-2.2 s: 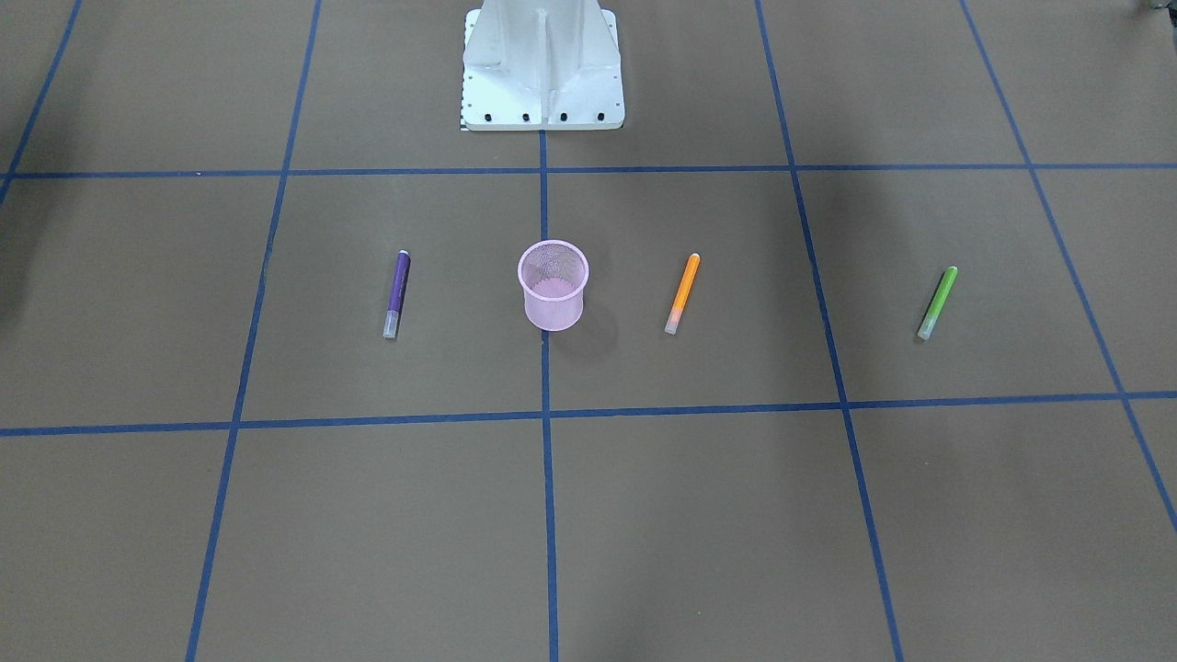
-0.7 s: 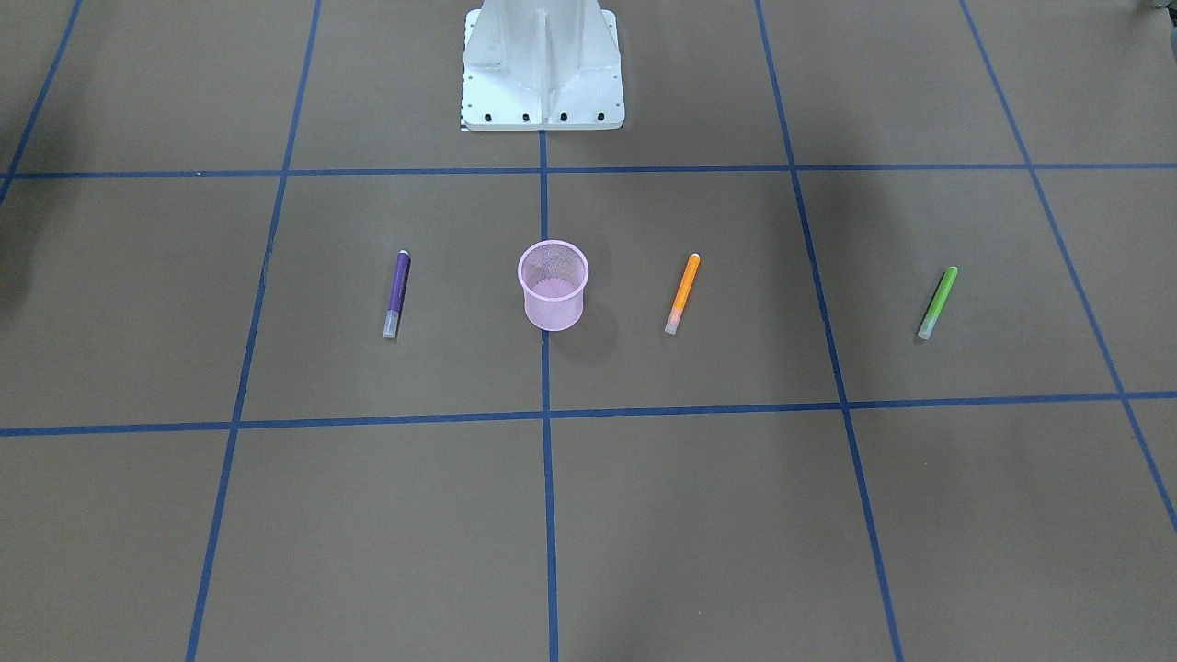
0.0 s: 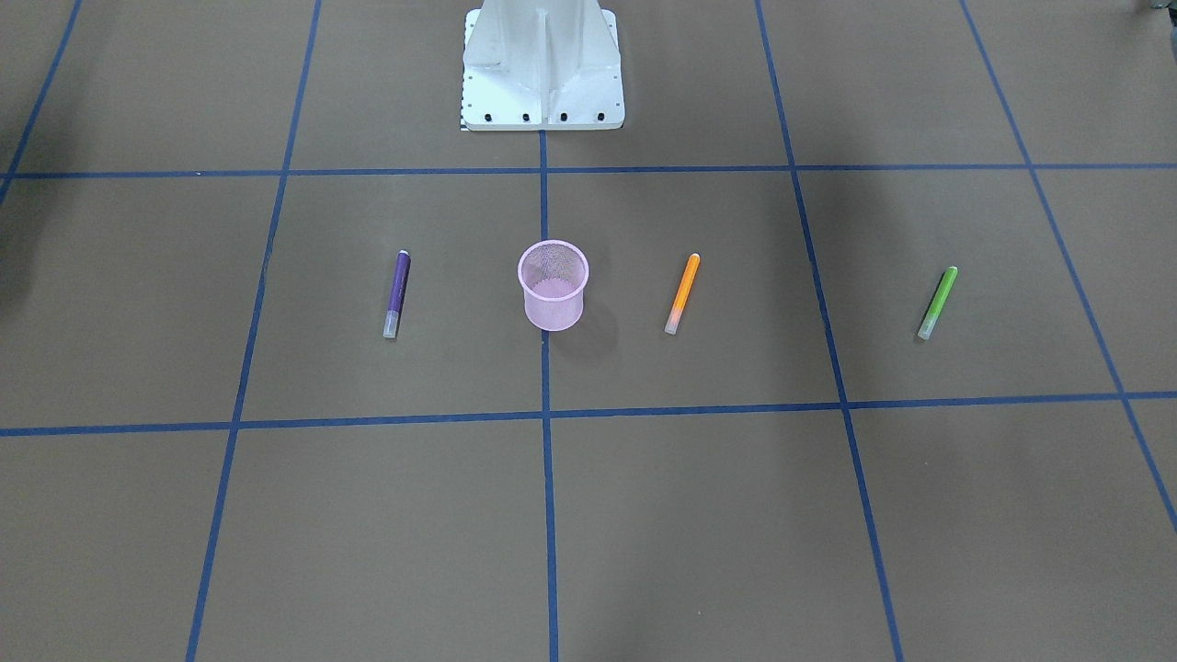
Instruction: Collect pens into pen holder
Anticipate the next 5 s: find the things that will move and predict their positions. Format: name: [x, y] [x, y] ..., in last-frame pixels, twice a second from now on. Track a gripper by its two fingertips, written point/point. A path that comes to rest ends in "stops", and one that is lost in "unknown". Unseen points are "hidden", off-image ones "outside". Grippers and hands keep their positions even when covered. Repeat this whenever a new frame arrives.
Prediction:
yellow pen: hidden hidden hidden hidden hidden hidden [90, 359] [203, 350] [381, 327] [468, 302] [499, 288]
robot's left gripper: outside outside outside outside outside outside [1150, 306]/[1076, 281] [1072, 320]/[1002, 292] [1056, 331]/[988, 304] [1041, 337]/[974, 310] [1039, 338]/[973, 311]
robot's right gripper: outside outside outside outside outside outside [4, 359]/outside [214, 364]/[201, 367] [388, 337]/[376, 341] [486, 306]/[473, 310] [518, 288]/[506, 293]

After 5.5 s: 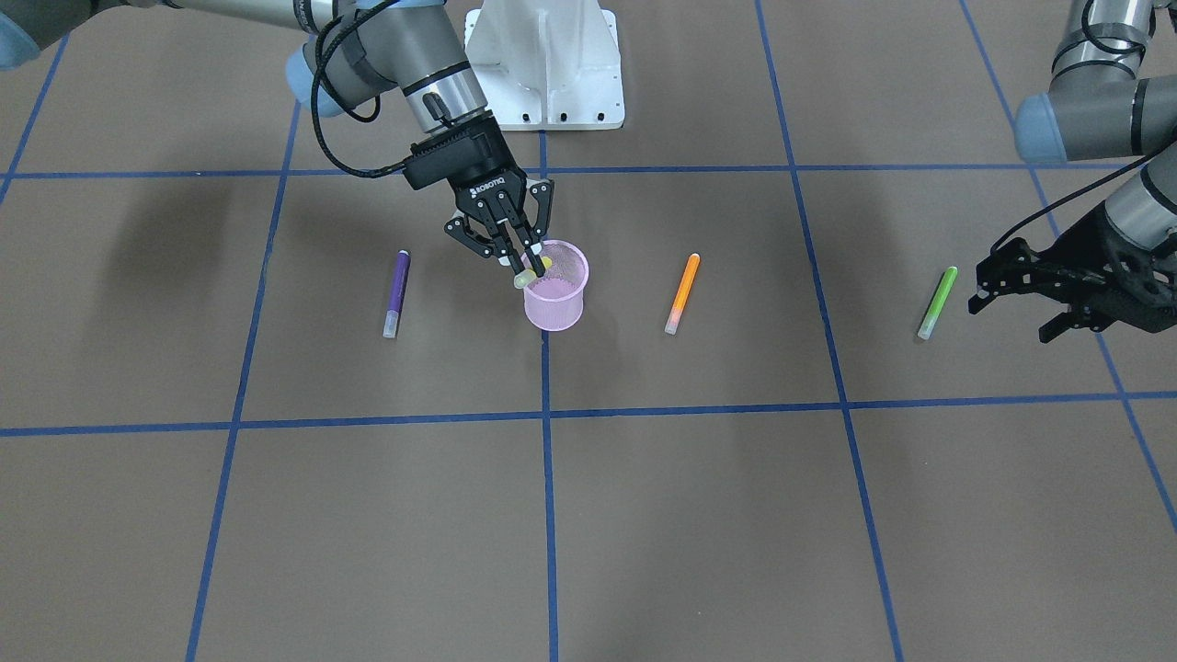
yellow pen: [533, 272] [550, 286] stops
robot's left gripper: [1038, 338]/[972, 310] [1037, 337]/[972, 311] [1013, 338]/[949, 316] [963, 335]/[903, 310] [964, 323]/[910, 293] [961, 313]/[908, 283] [963, 314]/[913, 286] [961, 316]/[914, 290] [959, 319]/[915, 296] [955, 324]/[915, 302] [954, 325]/[918, 306]
robot's right gripper: [540, 279]/[528, 284] [555, 281]/[541, 287] [567, 256]/[510, 279] [491, 263]/[431, 286] [375, 294]/[313, 315] [299, 299]/[237, 319] [248, 307]/[185, 326] [239, 307]/[176, 325] stops

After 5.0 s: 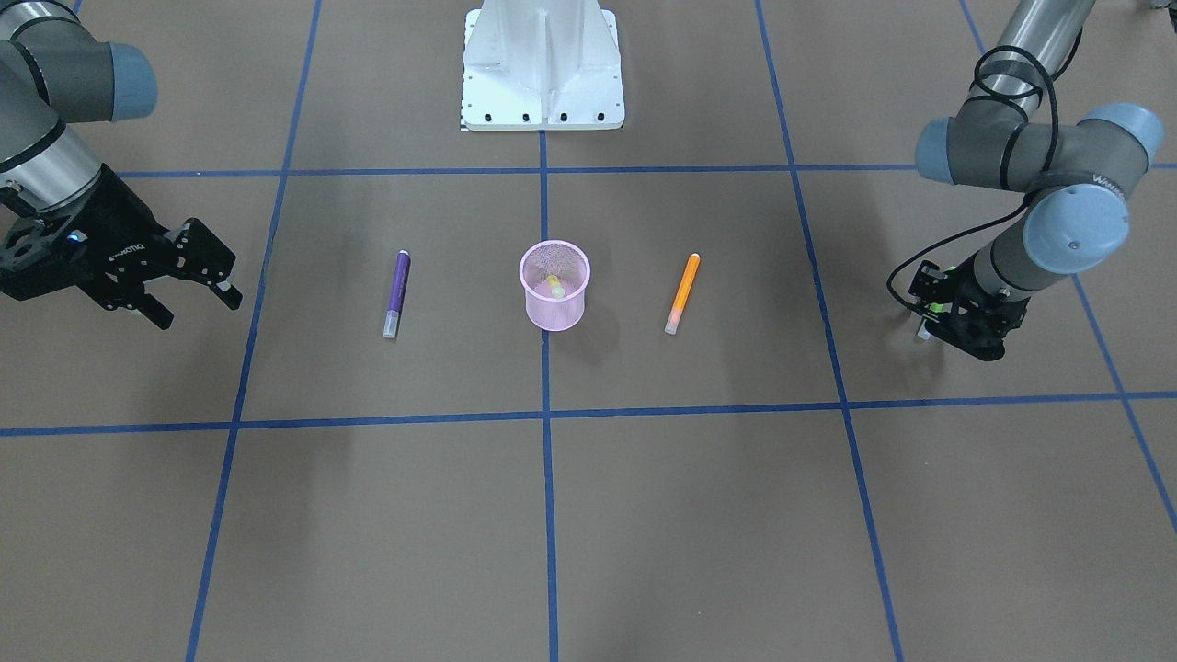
green pen: [938, 303] [922, 299] [907, 294] [864, 287] [755, 274] [646, 261] [565, 256] [542, 270] stops
robot's left gripper: [954, 325]/[918, 306] [949, 323]/[922, 309] [929, 314]/[920, 309] [869, 300]/[859, 294] [736, 284]/[725, 277] [602, 266]/[591, 259] [561, 263]/[551, 256] [539, 277]/[528, 271] [542, 276]/[528, 268] [610, 282]/[557, 251] [747, 302]/[683, 275]
robot's right gripper: [237, 306]/[173, 324] [237, 308]/[172, 326] [238, 308]/[173, 326] [237, 310]/[172, 328] [231, 316]/[164, 334] [227, 321]/[156, 338] [224, 327]/[151, 343] [224, 327]/[151, 344] [227, 327]/[155, 343] [301, 318]/[234, 330] [410, 287]/[353, 289]

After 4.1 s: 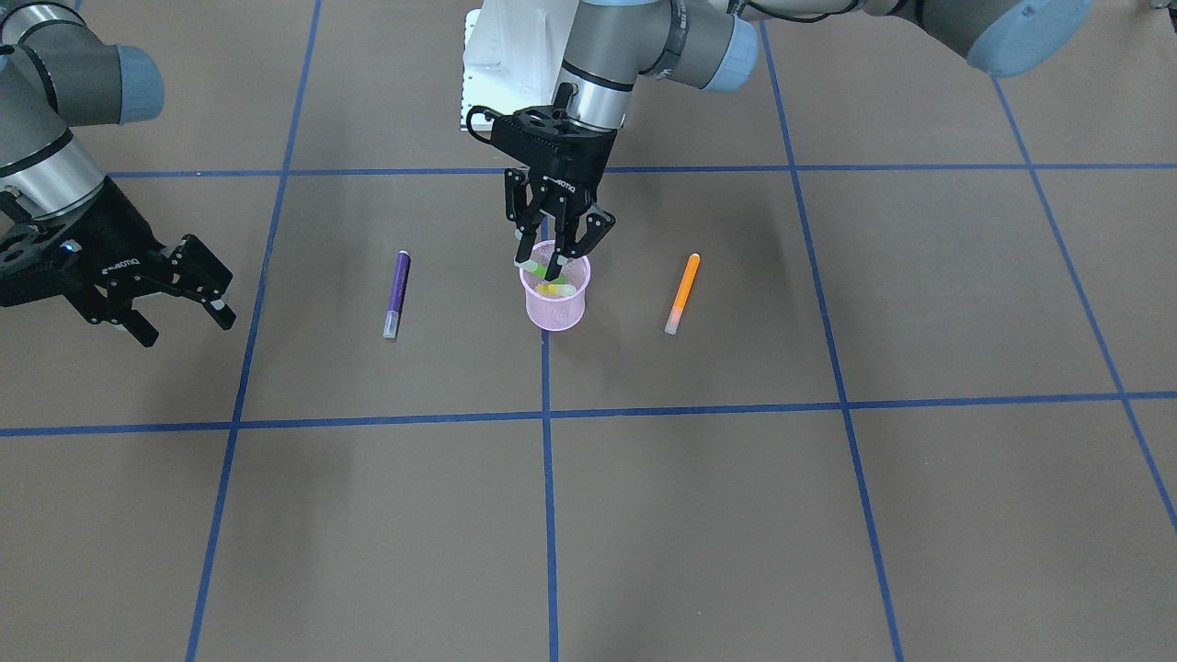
robot's left gripper: [544, 277]/[527, 266] [624, 283]/[569, 252] [762, 304]/[697, 277] [840, 302]/[769, 280] [866, 297]/[795, 277] [865, 297]/[793, 276] [864, 296]/[792, 275] stops
robot's right gripper: [229, 326]/[157, 342] [320, 315]/[255, 326] [413, 286]/[357, 287] [411, 294]/[355, 295] [398, 313]/[347, 317] [401, 304]/[353, 308] [410, 297]/[362, 302] [411, 299]/[363, 301] [417, 297]/[370, 298] [413, 295]/[381, 296] [406, 296]/[394, 296]

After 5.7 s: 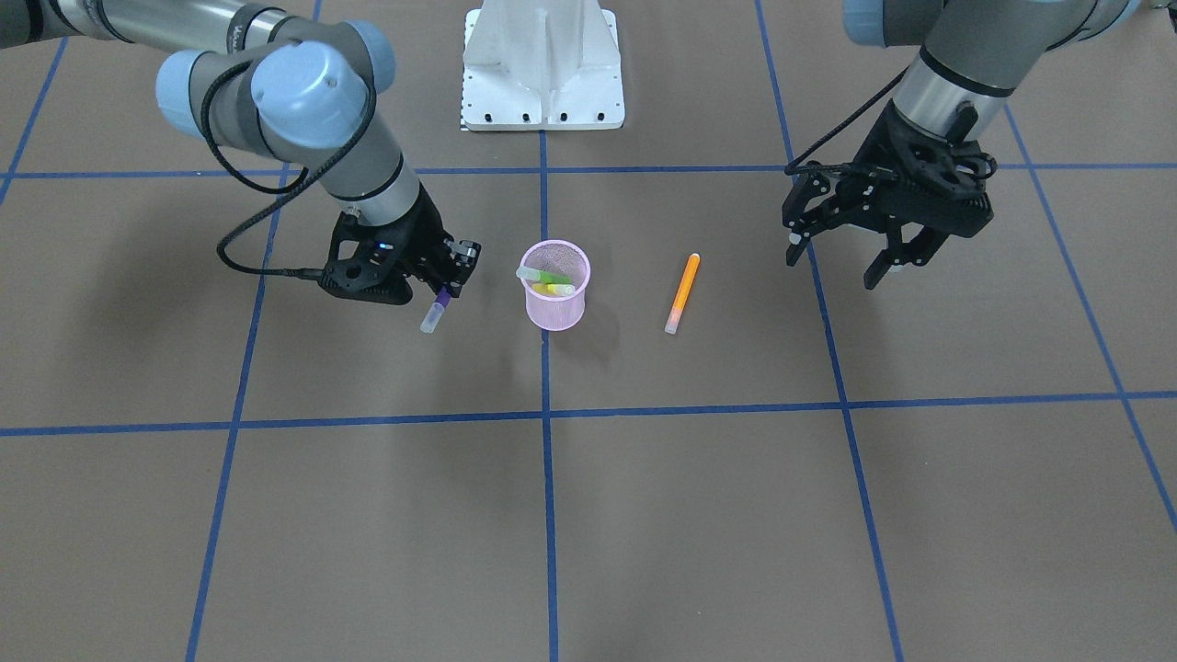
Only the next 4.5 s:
purple pen: [443, 298] [478, 287] [512, 276] [539, 270] [544, 275] stops
robot's left gripper: [864, 285]/[793, 263] [870, 288]/[799, 267] [874, 291]/[803, 271] [878, 291]/[804, 271] [873, 299]/[797, 279] [794, 290]/[729, 270] [743, 294]/[698, 274] [729, 313]/[688, 292] [726, 309]/[686, 289] [706, 316]/[669, 298]
robot's right gripper: [458, 293]/[446, 292] [525, 279]/[513, 277] [549, 268]/[537, 267] [550, 271]/[537, 270] [564, 269]/[518, 266] [514, 275]/[444, 273] [408, 305]/[334, 305] [359, 321]/[283, 323] [323, 322]/[247, 324] [312, 322]/[236, 325]

